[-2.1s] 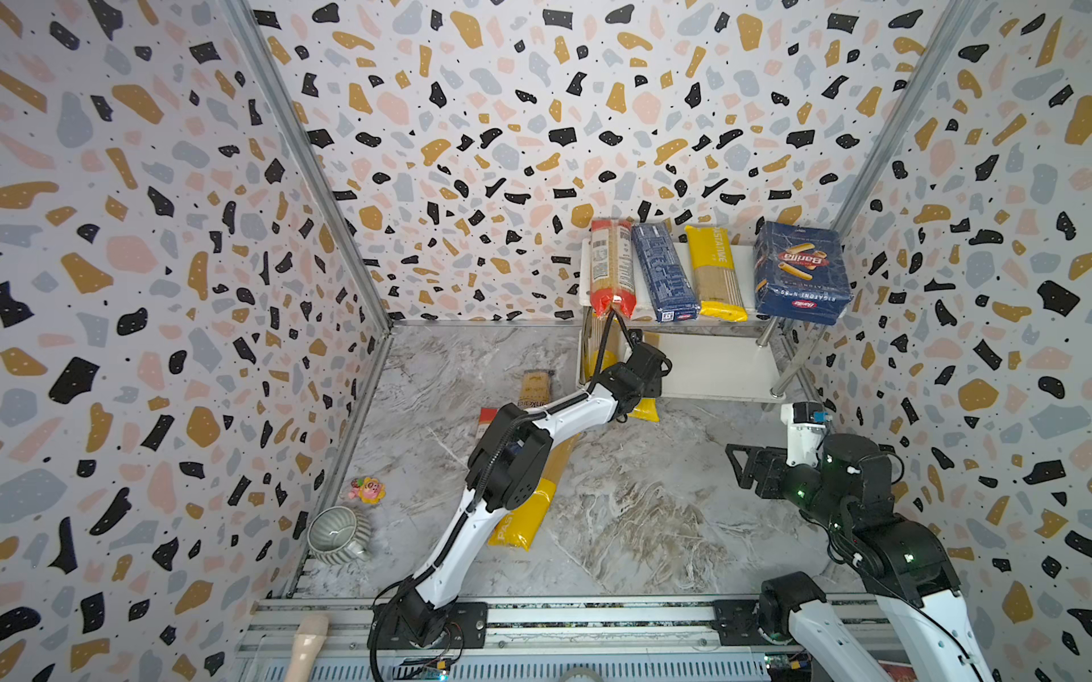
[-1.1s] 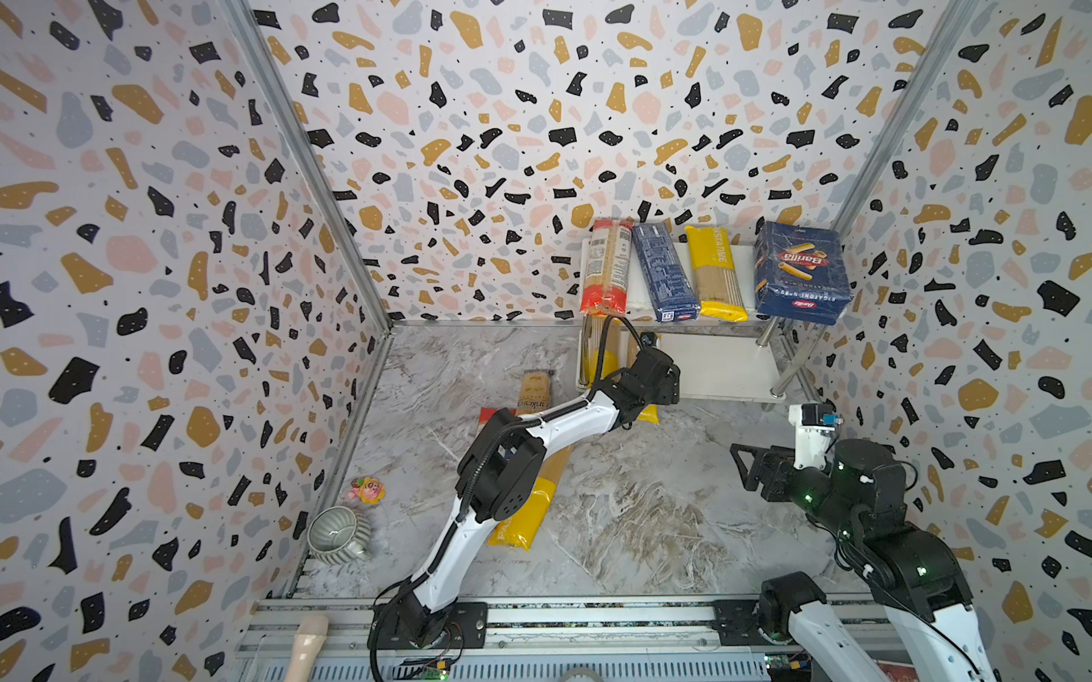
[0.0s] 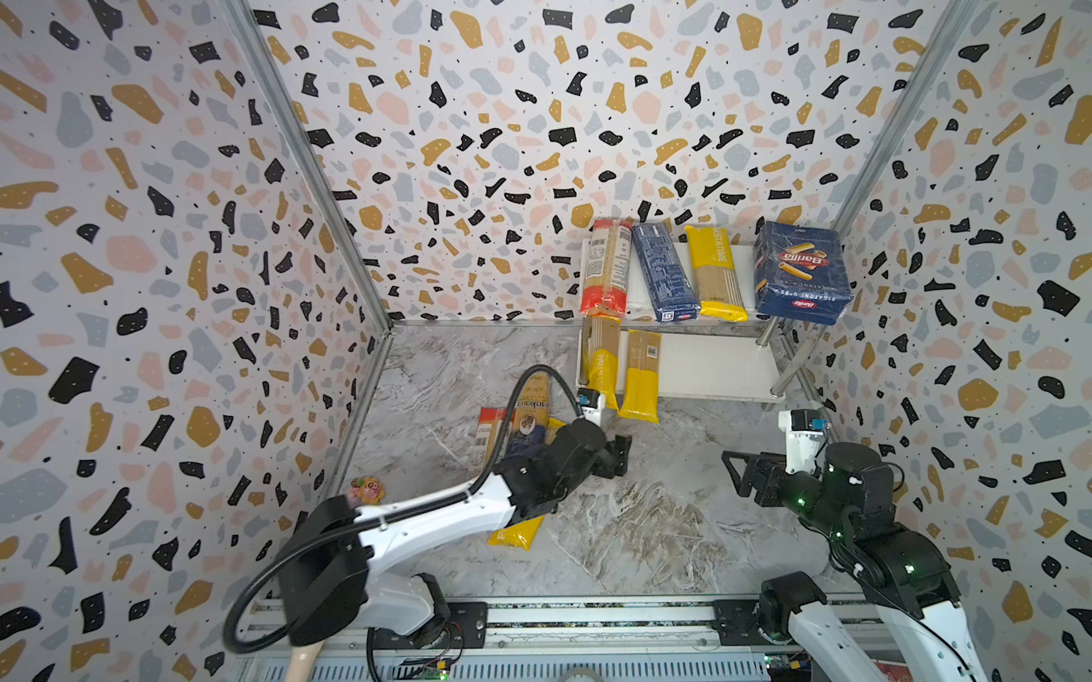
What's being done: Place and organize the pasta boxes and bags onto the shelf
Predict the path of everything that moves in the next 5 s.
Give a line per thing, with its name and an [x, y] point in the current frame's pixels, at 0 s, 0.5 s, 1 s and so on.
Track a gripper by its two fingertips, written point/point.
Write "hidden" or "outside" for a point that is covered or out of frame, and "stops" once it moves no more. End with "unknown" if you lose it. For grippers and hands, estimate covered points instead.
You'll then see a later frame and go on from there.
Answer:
blue and clear spaghetti bag: [529, 421] [529, 421] [529, 421] [529, 421] [530, 421] [532, 424] [537, 430] [541, 436] [554, 430] [562, 425] [565, 423]
robot's left gripper: [591, 431]/[628, 438] [506, 464]/[549, 461] [487, 463]/[526, 451] [519, 434]/[556, 428] [515, 425]/[551, 421] [518, 427]/[546, 424] [533, 424]/[539, 423] [542, 443]/[549, 443] [556, 443]/[562, 441] [562, 431]/[568, 429] [565, 434]/[570, 432]
robot's right gripper: [722, 454]/[757, 456] [657, 480]/[689, 474] [621, 490]/[653, 479] [644, 466]/[676, 460] [656, 455]/[688, 451] [658, 453]/[689, 450] [658, 454]/[687, 450] [641, 475]/[667, 470] [597, 503]/[618, 497] [565, 488]/[583, 480] [551, 475]/[566, 468]

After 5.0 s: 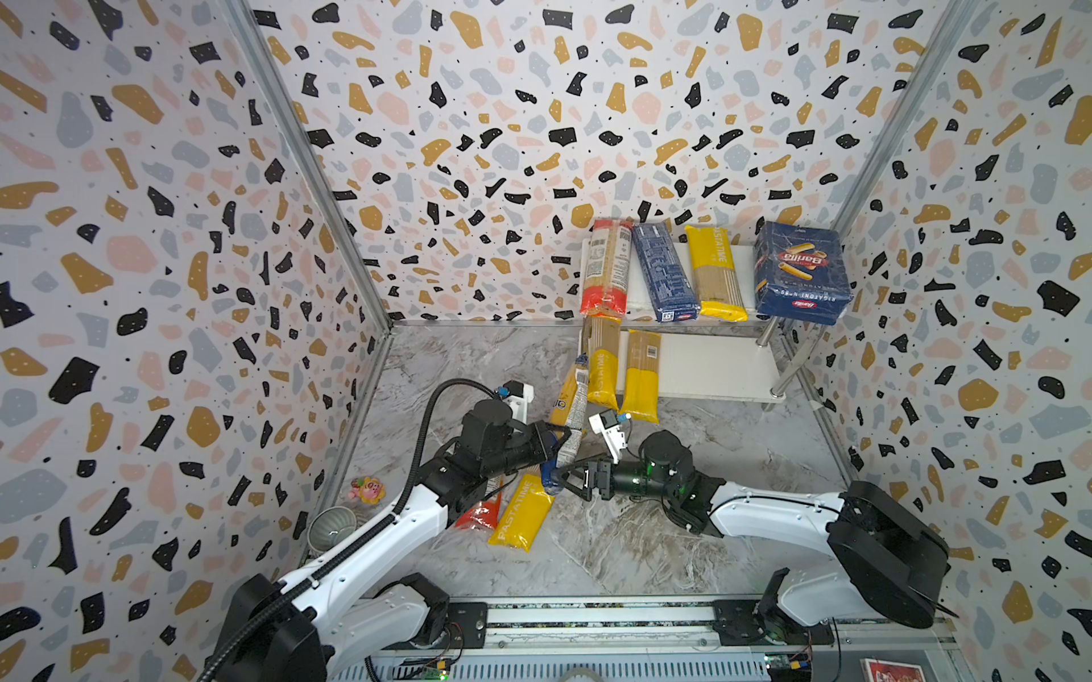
blue and clear spaghetti bag: [565, 423] [570, 418] [568, 411] [568, 413] [561, 428] [574, 442] [613, 423] [667, 404] [671, 384] [674, 365] [673, 361]
robot's left gripper: [565, 434]/[570, 432] [568, 433]/[574, 431] [567, 420]/[573, 419] [564, 423]/[576, 420] [554, 422]/[577, 416] [548, 421]/[578, 414] [523, 418]/[557, 411] [517, 427]/[554, 423] [516, 433]/[554, 431] stops
robot's right gripper: [551, 475]/[566, 468] [541, 470]/[552, 466] [542, 460]/[548, 460] [544, 465]/[550, 464] [547, 488]/[552, 485] [562, 498]/[567, 497] [599, 474]/[605, 475] [646, 449]/[657, 453] [664, 412]/[679, 416] [666, 403]/[681, 405] [669, 395]/[685, 398]

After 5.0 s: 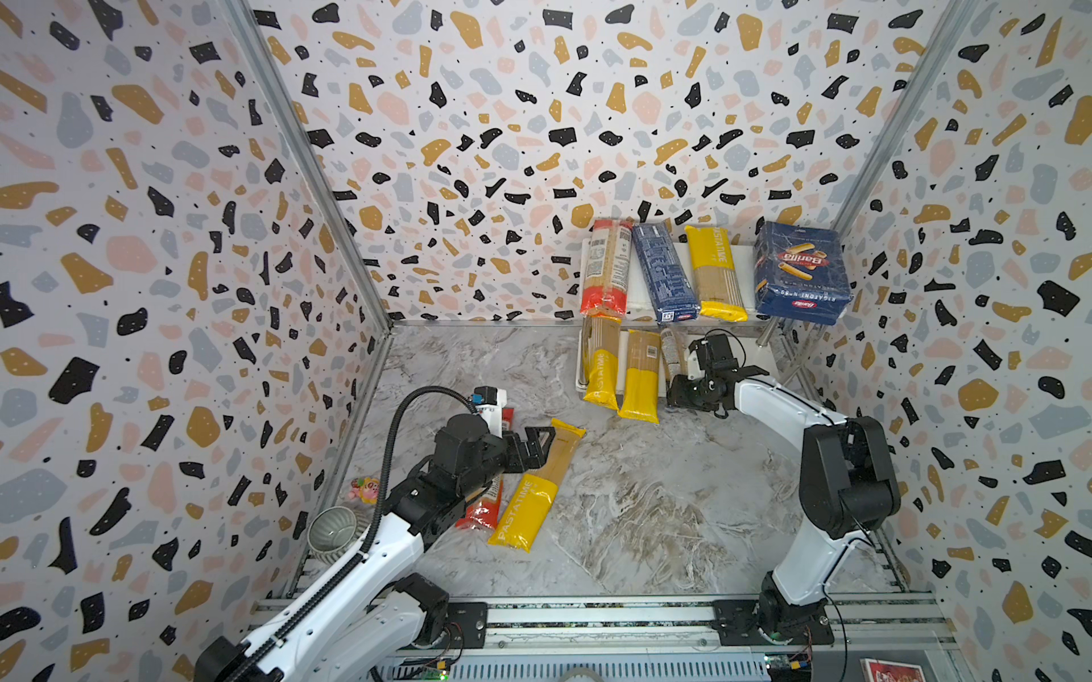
yellow spaghetti bag: [537, 483] [537, 483] [537, 483] [537, 483] [537, 483] [537, 483] [553, 482] [571, 481] stops
robot's left gripper: [515, 434]/[553, 431] [512, 432]/[550, 430] [509, 433]/[547, 430] [505, 448]/[543, 445] [502, 490]/[541, 484] [514, 498]/[554, 495] [549, 500]/[589, 499] [553, 470]/[592, 469] [473, 467]/[514, 455] [464, 475]/[505, 464] [466, 476]/[507, 467]
robot's right gripper: [669, 395]/[685, 398] [654, 390]/[670, 392] [653, 390]/[672, 392] [669, 380]/[699, 383] [664, 436]/[695, 434] [647, 479]/[675, 470] [651, 481]/[679, 472] [627, 515]/[662, 502] [567, 527]/[606, 508] [554, 520]/[594, 502] [568, 509]/[583, 503]

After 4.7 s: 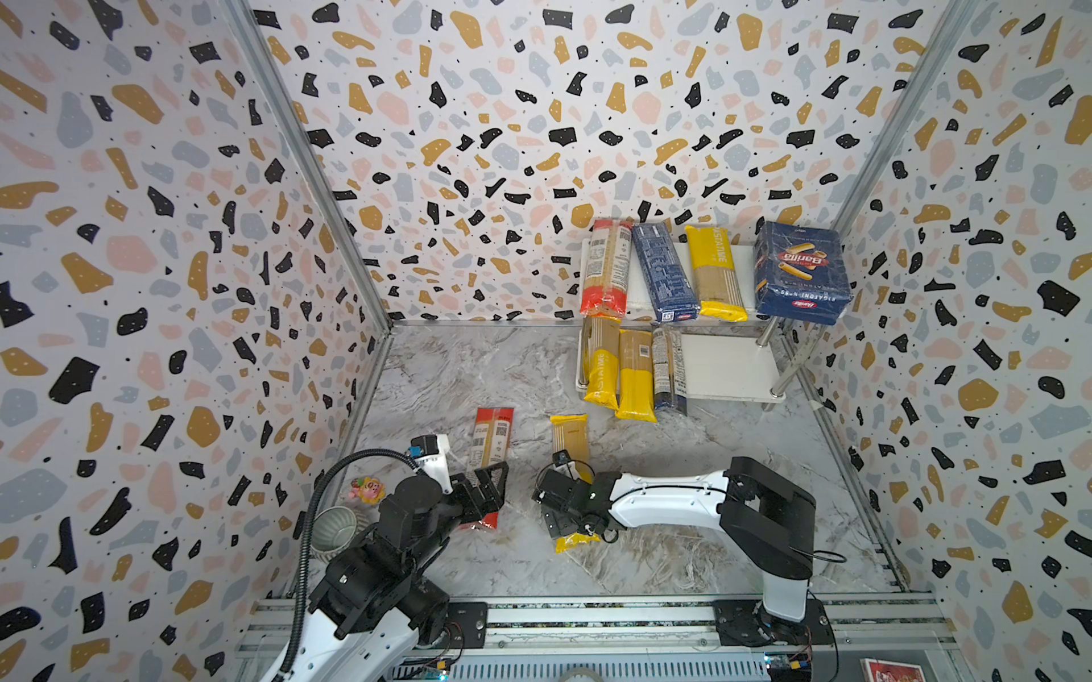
yellow spaghetti bag: [573, 481] [567, 476] [592, 496] [631, 476] [674, 442] [704, 390] [718, 368] [706, 362] stops
robot's left gripper: [466, 475]/[506, 465] [465, 477]/[505, 467] [465, 469]/[508, 459] [476, 457]/[518, 446] [493, 437]/[535, 429] [510, 433]/[550, 427] [518, 429]/[558, 424] [520, 428]/[560, 423] [517, 430]/[557, 426] [507, 434]/[548, 429] [479, 458]/[521, 446]
robot's right gripper: [555, 516]/[593, 500] [570, 509]/[583, 505] [598, 525]/[606, 524] [630, 500]/[634, 501] [671, 466]/[676, 470] [697, 410]/[703, 416] [711, 396]/[720, 401] [701, 387]/[711, 390] [693, 382]/[714, 387] [695, 371]/[729, 378] [685, 399]/[722, 402]

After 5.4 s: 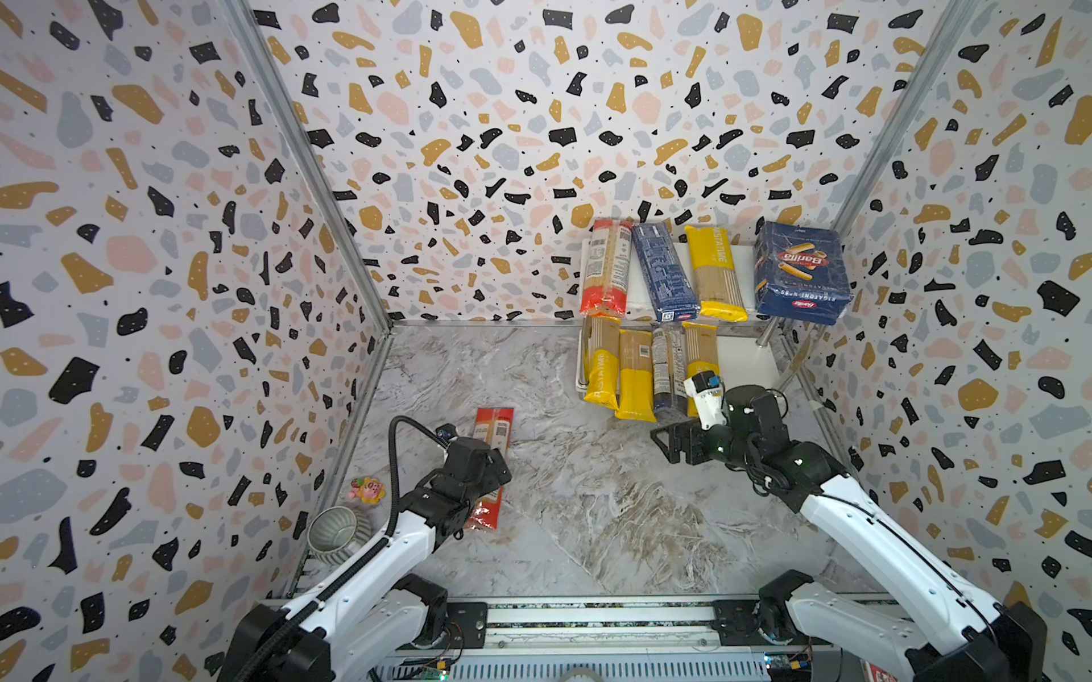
red spaghetti bag: [486, 467] [486, 467] [506, 458] [517, 456] [521, 457] [526, 457] [527, 456] [535, 460] [563, 471] [592, 470] [647, 439]
robot's left gripper: [458, 479]/[499, 459] [462, 493]/[502, 473] [493, 483]/[528, 470] [524, 487]/[561, 478] [480, 483]/[521, 467] [450, 478]/[492, 461] [440, 481]/[482, 464] [437, 481]/[479, 464] [439, 477]/[483, 460] [459, 465]/[504, 450] [492, 452]/[536, 443]
robot's right gripper: [653, 433]/[688, 425] [655, 452]/[689, 442] [653, 458]/[686, 448] [646, 470]/[679, 457] [581, 496]/[614, 473] [528, 493]/[559, 467] [524, 485]/[554, 459] [539, 480]/[551, 471] [571, 503]/[578, 500] [602, 488]/[607, 488] [660, 453]/[664, 455]

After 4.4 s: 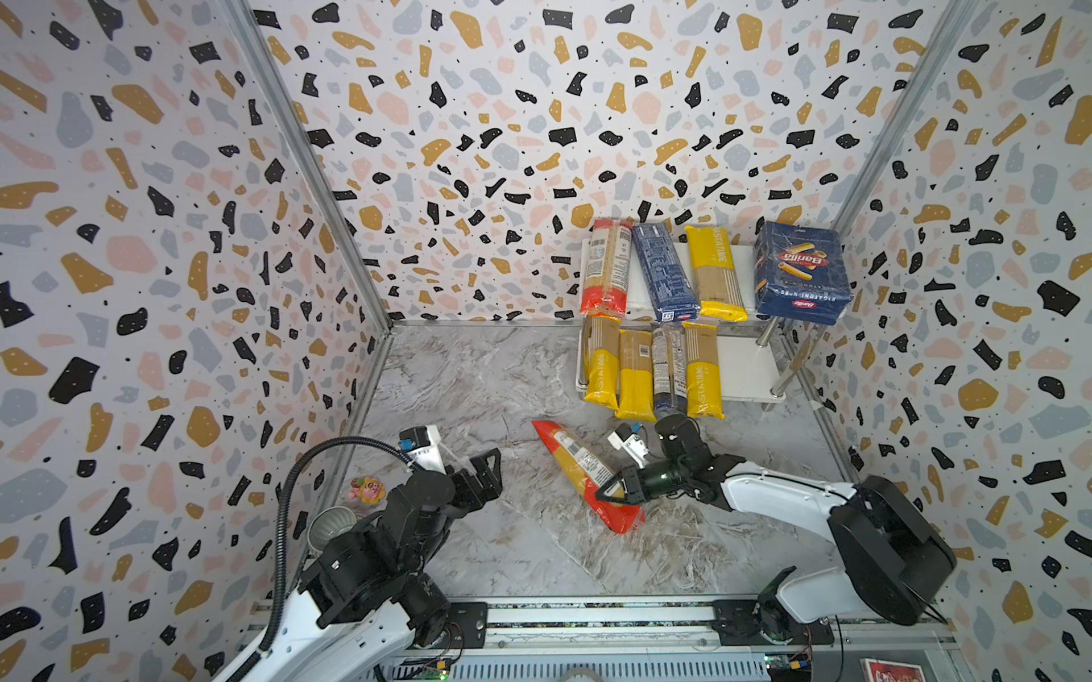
red spaghetti bag: [585, 474] [640, 443] [694, 413] [730, 385] [741, 373] [738, 367] stops
robot's left gripper: [455, 467]/[500, 452] [489, 453]/[533, 443] [503, 446]/[547, 439] [512, 440]/[556, 435] [523, 433]/[566, 429] [519, 428]/[561, 423] [516, 424]/[557, 418] [514, 422]/[555, 416] [511, 423]/[553, 418] [484, 424]/[529, 418] [457, 440]/[504, 430]
robot's right gripper: [597, 494]/[602, 494] [652, 455]/[656, 457] [692, 432]/[697, 436] [723, 403]/[730, 407] [733, 394]/[741, 398] [728, 394]/[737, 397] [726, 380]/[736, 382] [725, 372]/[744, 375] [721, 374]/[751, 377] [727, 387]/[766, 393] [675, 416]/[715, 412]

